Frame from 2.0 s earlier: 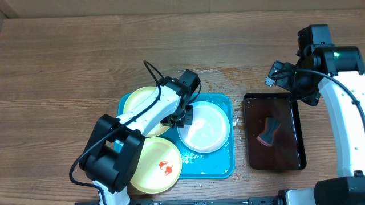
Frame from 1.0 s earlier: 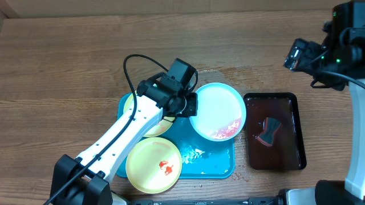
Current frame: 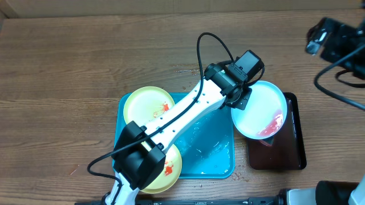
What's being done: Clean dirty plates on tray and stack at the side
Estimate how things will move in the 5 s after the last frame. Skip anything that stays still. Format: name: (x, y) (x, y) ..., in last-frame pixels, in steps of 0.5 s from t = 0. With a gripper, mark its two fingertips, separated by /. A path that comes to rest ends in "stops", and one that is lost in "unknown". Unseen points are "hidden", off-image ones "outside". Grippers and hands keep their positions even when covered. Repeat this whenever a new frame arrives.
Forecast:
light blue plate: (259, 110) (264, 115) (264, 104) (262, 93) (262, 85) (258, 83) (265, 104) (266, 99) (263, 86) (261, 94) (245, 87)
robot's left gripper: (235, 99)/(235, 99) (242, 101)/(243, 101) (242, 90)/(242, 90) (251, 81)/(251, 81) (252, 74)/(252, 74) (253, 72)/(253, 72) (258, 86)/(258, 86) (251, 67)/(251, 67) (249, 65)/(249, 65) (265, 83)/(265, 83) (230, 77)/(230, 77)
robot's right gripper: (313, 31)/(352, 47) (331, 16)/outside (331, 15)/outside (328, 16)/outside (327, 16)/outside (325, 18)/(364, 36) (324, 19)/(363, 37) (324, 19)/(363, 37) (323, 19)/(362, 37) (323, 19)/(362, 37) (320, 23)/(358, 41)

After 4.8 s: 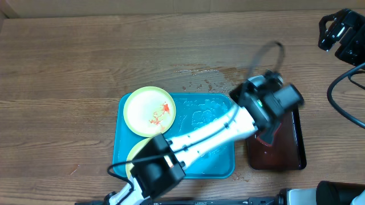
light blue plate: (258, 100) (225, 69) (160, 71) (96, 94) (81, 105) (86, 107) stops
yellow plate: (149, 112) (149, 112) (149, 112) (149, 112) (149, 112) (149, 112) (149, 112) (149, 112) (149, 112) (159, 115) (172, 120)
robot's left gripper: (241, 86)/(241, 86) (197, 60)/(197, 60) (131, 72)/(131, 72) (67, 121)/(67, 121) (71, 122)/(71, 122) (70, 134)/(76, 121) (61, 113)/(70, 101) (125, 106)/(140, 106) (120, 112)/(137, 113) (124, 114)/(136, 114) (135, 112)/(135, 112)
robot's right gripper: (322, 21)/(361, 39) (316, 27)/(354, 44) (298, 33)/(331, 50) (291, 33)/(322, 49) (288, 34)/(319, 49) (288, 34)/(319, 49) (288, 34)/(319, 49) (288, 34)/(319, 48) (278, 50)/(308, 63) (272, 57)/(302, 68) (262, 58)/(292, 66)

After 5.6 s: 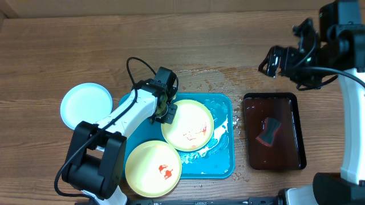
yellow plate: (187, 125) (186, 123) (185, 121) (185, 118) (184, 121) (184, 122) (184, 119) stops
robot's left gripper: (164, 117)/(164, 117) (157, 124)/(157, 124) (153, 118)/(169, 112) (159, 112)/(160, 113) (156, 114)/(162, 117) (161, 115)/(162, 115) (159, 118)/(159, 118) (161, 116)/(161, 116) (162, 114)/(162, 114) stops
robot's right gripper: (260, 70)/(290, 79) (257, 81)/(285, 92) (257, 79)/(285, 91) (257, 80)/(285, 92) (257, 81)/(285, 92) (260, 80)/(287, 92) (272, 80)/(290, 90) (260, 107)/(284, 121) (265, 119)/(285, 134) (261, 124)/(275, 134) (261, 124)/(274, 133)

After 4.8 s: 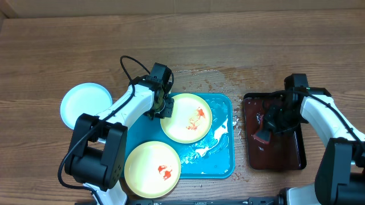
yellow plate: (186, 118) (186, 118) (186, 118) (189, 119) (192, 120) (198, 120) (204, 121) (203, 122) (203, 123) stops
green and red sponge: (265, 129) (264, 129) (265, 129) (254, 116) (244, 102) (232, 118) (221, 133) (218, 128) (216, 127) (212, 126) (205, 117)
robot's left gripper: (163, 113)/(163, 113) (163, 113)/(163, 113) (163, 113)/(163, 113) (163, 114)/(164, 114) (168, 116)/(168, 116) (184, 119)/(184, 119) (181, 116)/(181, 116) (180, 119)/(180, 119) stops
robot's right gripper: (265, 127)/(269, 129) (265, 126)/(270, 130) (267, 128)/(267, 129) (271, 104)/(271, 104) (246, 102)/(246, 102) (214, 104)/(214, 104) (223, 131)/(223, 131) (218, 126)/(218, 126) (219, 129)/(219, 129) (201, 136)/(201, 136) (207, 116)/(207, 116)

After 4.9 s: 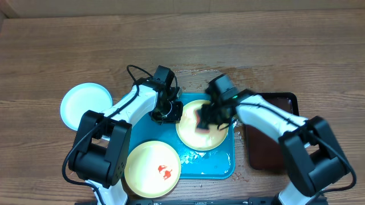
green and red sponge: (204, 120) (216, 120) (219, 131) (200, 139) (193, 130) (205, 125) (216, 120) (221, 122) (217, 129) (210, 123) (225, 117)
robot's right gripper: (204, 121)/(204, 121) (215, 119)/(216, 119) (227, 130)/(227, 130) (196, 144)/(196, 144) (190, 122)/(190, 122) (201, 110)/(201, 110) (220, 110)/(220, 110) (230, 124)/(230, 124) (216, 128)/(216, 128) (206, 118)/(206, 118) (217, 107)/(217, 107)

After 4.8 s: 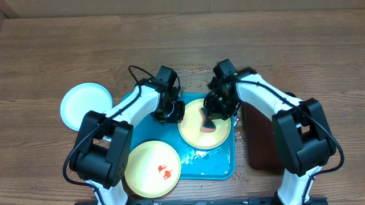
yellow plate: (205, 124) (205, 123) (205, 123) (205, 123) (205, 123) (211, 114) (221, 106) (242, 107) (260, 108) (265, 110) (263, 103)
green and red sponge: (208, 120) (245, 113) (271, 119) (270, 128) (270, 128) (270, 128) (270, 128) (270, 128) (270, 128) (270, 128) hidden
robot's left gripper: (180, 121)/(180, 121) (180, 120)/(180, 120) (180, 120)/(180, 120) (180, 120)/(180, 120) (181, 120)/(181, 120) (186, 109)/(186, 109) (198, 100)/(198, 100) (223, 87)/(223, 87) (237, 95)/(237, 95) (251, 96)/(252, 96) (251, 85)/(251, 85)
robot's right gripper: (211, 117)/(211, 117) (238, 106)/(238, 106) (280, 110)/(280, 110) (264, 121)/(286, 131) (268, 92)/(297, 104) (284, 52)/(318, 67) (281, 45)/(315, 57) (293, 16)/(331, 23) (293, 16)/(331, 17) (296, 21)/(336, 20) (295, 22)/(335, 21)

